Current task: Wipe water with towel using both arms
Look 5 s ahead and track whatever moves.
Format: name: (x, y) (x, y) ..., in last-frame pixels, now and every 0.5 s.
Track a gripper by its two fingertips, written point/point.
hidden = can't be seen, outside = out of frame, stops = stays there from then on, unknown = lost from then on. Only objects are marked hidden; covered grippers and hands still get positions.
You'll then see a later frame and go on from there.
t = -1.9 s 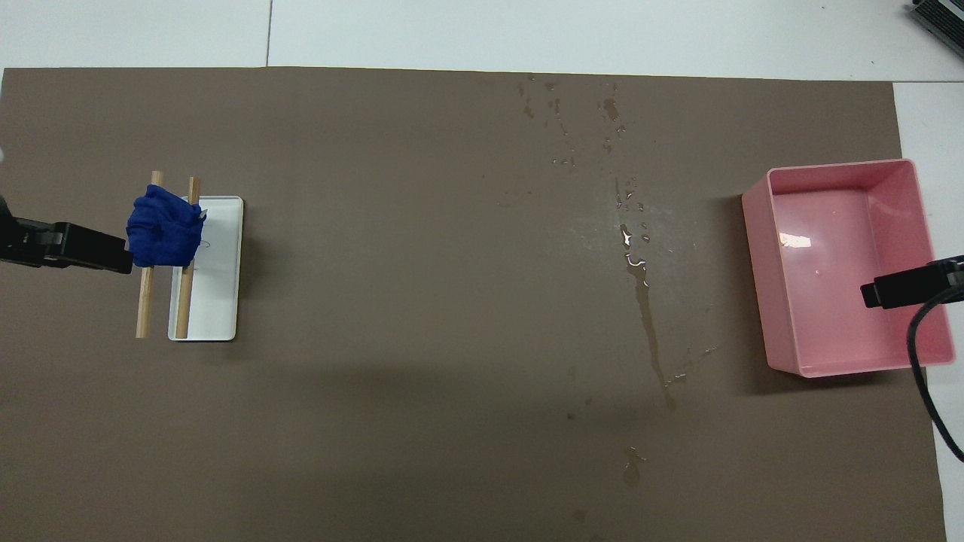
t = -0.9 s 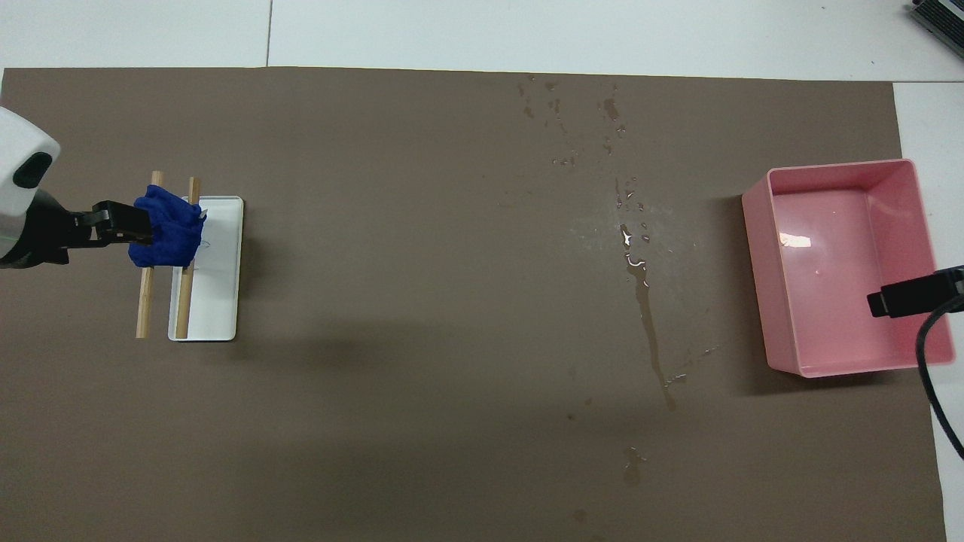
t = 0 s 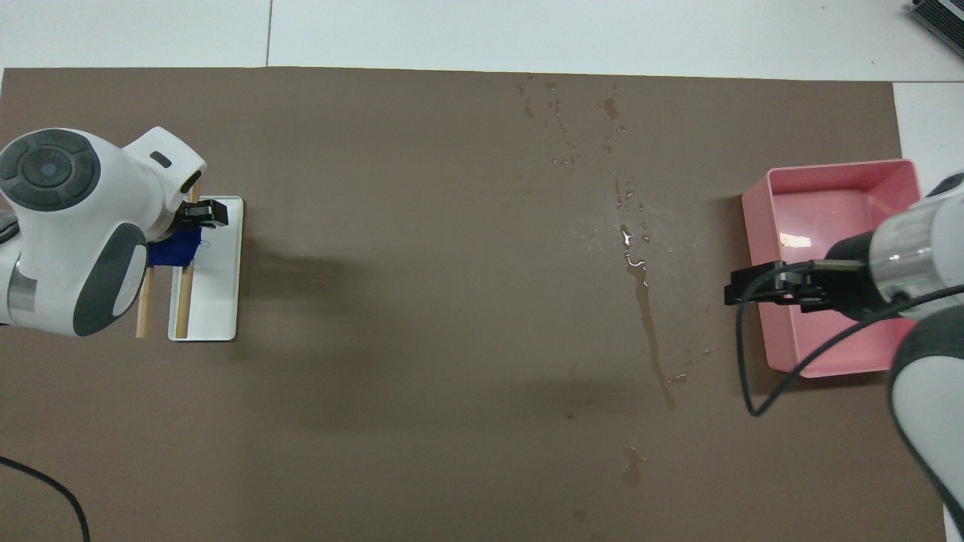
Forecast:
blue towel: (164, 227) (164, 230) (250, 223) (348, 218) (423, 233) (452, 259) (455, 280) (462, 270) (460, 266) (468, 273) (508, 294)
robot's left gripper: (206, 220)/(142, 225) (176, 225)/(156, 226) (205, 210)/(193, 218) (332, 184)/(330, 201) (427, 208)/(425, 224) (443, 243)/(441, 258) (443, 259)/(439, 274) (458, 253)/(454, 269) (460, 246)/(457, 262) (461, 236)/(454, 268) (432, 193)/(400, 259)
robot's right gripper: (803, 302)/(733, 296) (666, 306)/(616, 270) (582, 293)/(560, 229) (498, 295)/(491, 225) (472, 297)/(469, 229) (471, 297)/(469, 229) (472, 297)/(469, 229) (467, 290)/(466, 223) (452, 274)/(452, 237) (452, 269)/(449, 253) (509, 298)/(498, 289)

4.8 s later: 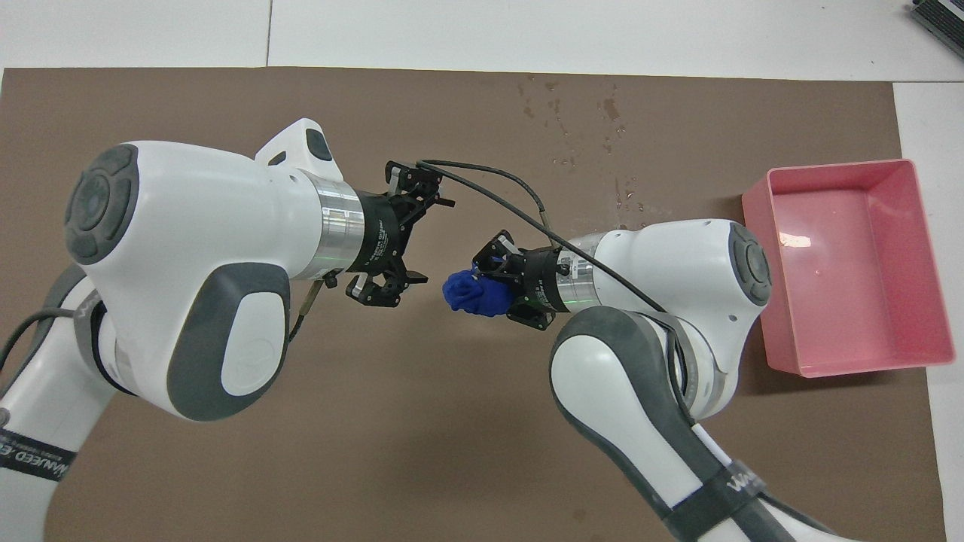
blue towel: (479, 292) (573, 298) (627, 271) (632, 247) (633, 231) (632, 230) (635, 249) (637, 275) (670, 332) (668, 356) (635, 349)
robot's left gripper: (445, 202)/(422, 270) (374, 195)/(317, 234) (237, 232)/(161, 234) (162, 240)/(82, 236) (147, 264)/(63, 261) (140, 266)/(56, 264) (143, 267)/(60, 264) (150, 267)/(67, 264) (156, 267)/(74, 262) (143, 264)/(59, 261) (135, 263)/(51, 262)
robot's right gripper: (481, 291)/(473, 278) (580, 299)/(566, 297) (637, 269)/(625, 276) (655, 236)/(644, 245) (641, 229)/(632, 237) (645, 230)/(635, 238) (652, 265)/(641, 271) (655, 311)/(644, 315) (685, 352)/(674, 355) (672, 374)/(661, 376) (618, 352)/(607, 356)

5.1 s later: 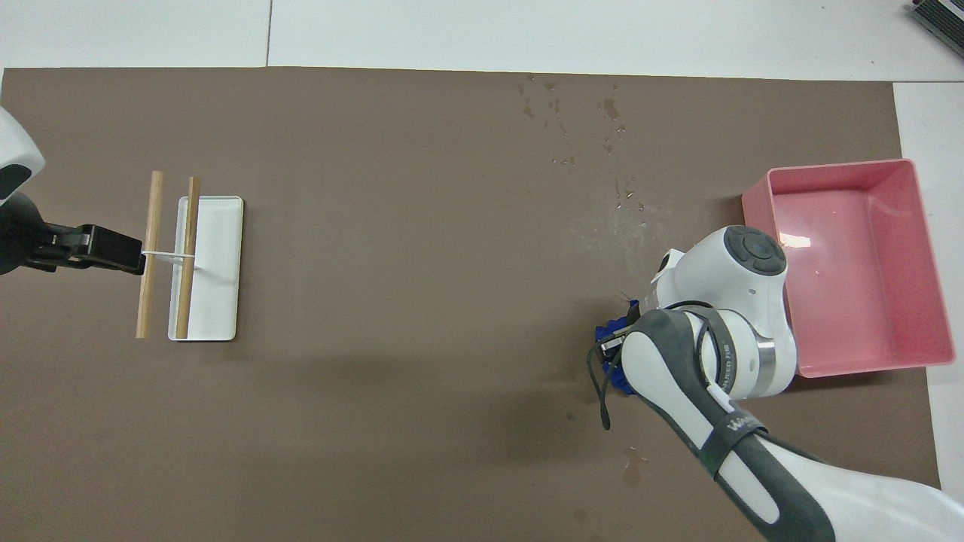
blue towel: (631, 348) (661, 334) (666, 334) (670, 342) (664, 345) (661, 352) (654, 319) (649, 290) (647, 282) (646, 274) (644, 266)
robot's right gripper: (614, 352)/(603, 356) (654, 339)/(645, 344) (663, 343)/(654, 348) (666, 357)/(657, 362) (659, 362)/(649, 367) (659, 374)/(650, 379) (646, 325)/(636, 331) (642, 286)/(632, 292) (631, 268)/(624, 271) stops

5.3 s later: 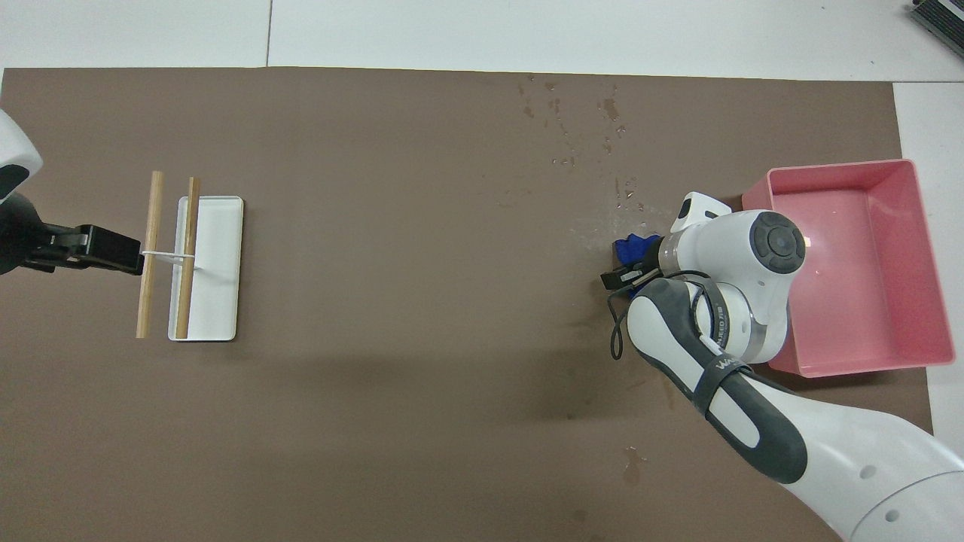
blue towel: (643, 262) (634, 224) (636, 217) (641, 213) (762, 246) (869, 267) (898, 254) (859, 256) (825, 267) (818, 271) (818, 271)
robot's right gripper: (631, 264)/(624, 267) (626, 229)/(620, 233) (631, 225)/(625, 229) (654, 224)/(648, 228) (756, 250)/(750, 255) (876, 273)/(869, 280) (898, 248)/(892, 255) (871, 246)/(863, 256) (898, 216)/(860, 265) (944, 204)/(882, 258) (883, 229)/(809, 267)

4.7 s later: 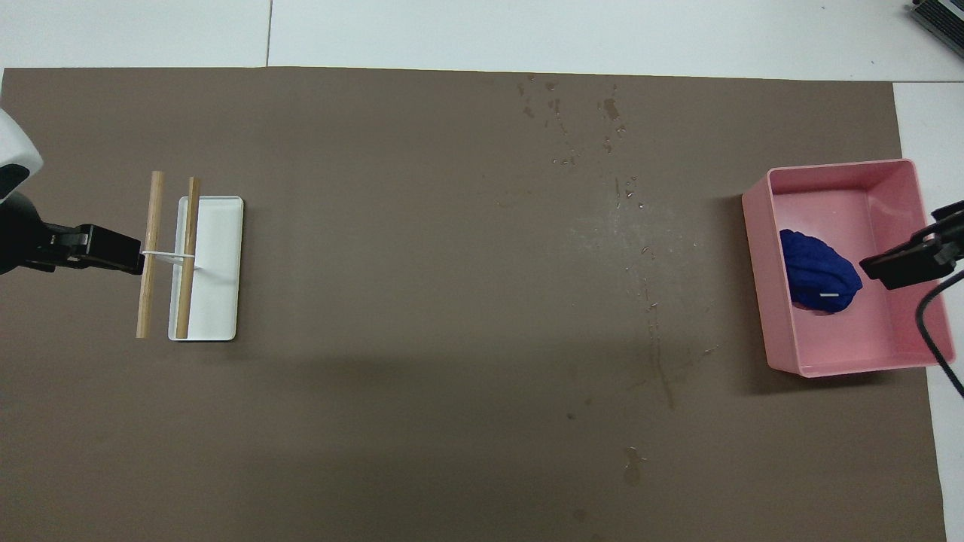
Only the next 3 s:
robot's right gripper: (939, 220)/(871, 267) (868, 232)/(793, 269) (885, 232)/(809, 267) (886, 248)/(811, 282) (868, 245)/(795, 277) (887, 251)/(807, 259) (894, 254)/(815, 261)

